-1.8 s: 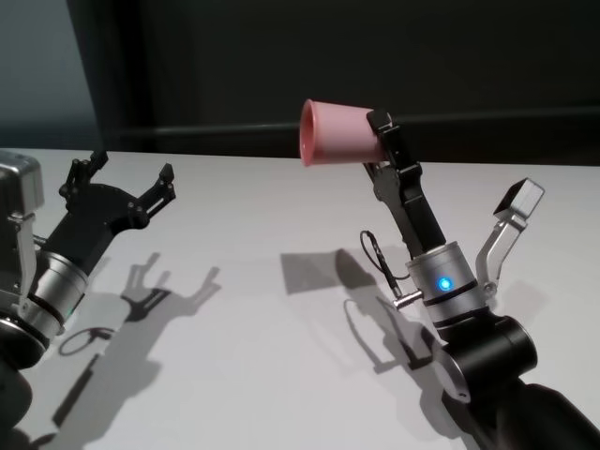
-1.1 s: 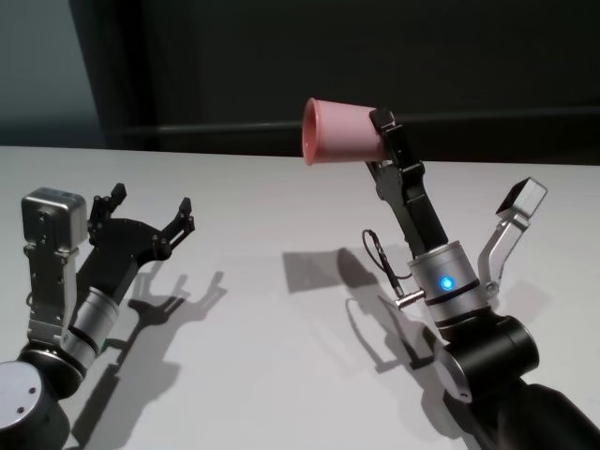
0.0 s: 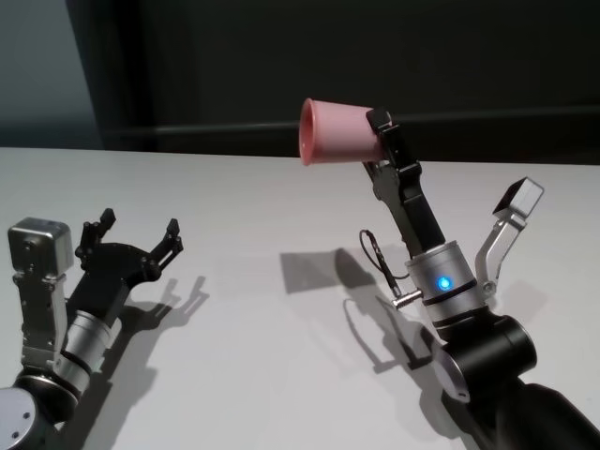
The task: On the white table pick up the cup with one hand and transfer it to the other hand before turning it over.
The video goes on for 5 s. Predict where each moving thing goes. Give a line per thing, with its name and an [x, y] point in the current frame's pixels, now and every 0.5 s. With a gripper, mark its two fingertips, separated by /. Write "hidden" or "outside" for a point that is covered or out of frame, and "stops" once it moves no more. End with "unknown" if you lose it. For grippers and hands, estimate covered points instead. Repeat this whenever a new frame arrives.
pink cup: [340, 132] [340, 132] [340, 132] [345, 120] [314, 141] [283, 195] [280, 220] [288, 233] [300, 234] [298, 235] [289, 247]
robot's right gripper: [375, 111]/[362, 130] [375, 111]/[362, 130] [377, 108]/[364, 128] [370, 93]/[362, 113] [316, 116]/[330, 125] [274, 169]/[305, 161] [263, 202]/[296, 186] [268, 217]/[301, 198] [276, 219]/[309, 199] [272, 222]/[305, 199] [264, 232]/[296, 210]

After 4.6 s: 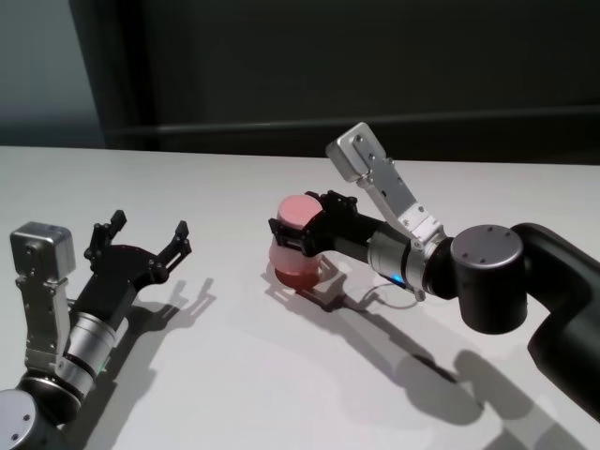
pink cup: [297, 235] [287, 249] [286, 255] stops
robot's right gripper: [271, 223]/[303, 201] [264, 234]/[295, 212] [262, 243]/[295, 219] [260, 238]/[300, 211] [270, 203]/[314, 176] [312, 181]/[361, 159] [355, 196]/[408, 177] [377, 220]/[431, 203] [393, 232]/[449, 217] [407, 237]/[463, 224] [409, 239]/[466, 226]

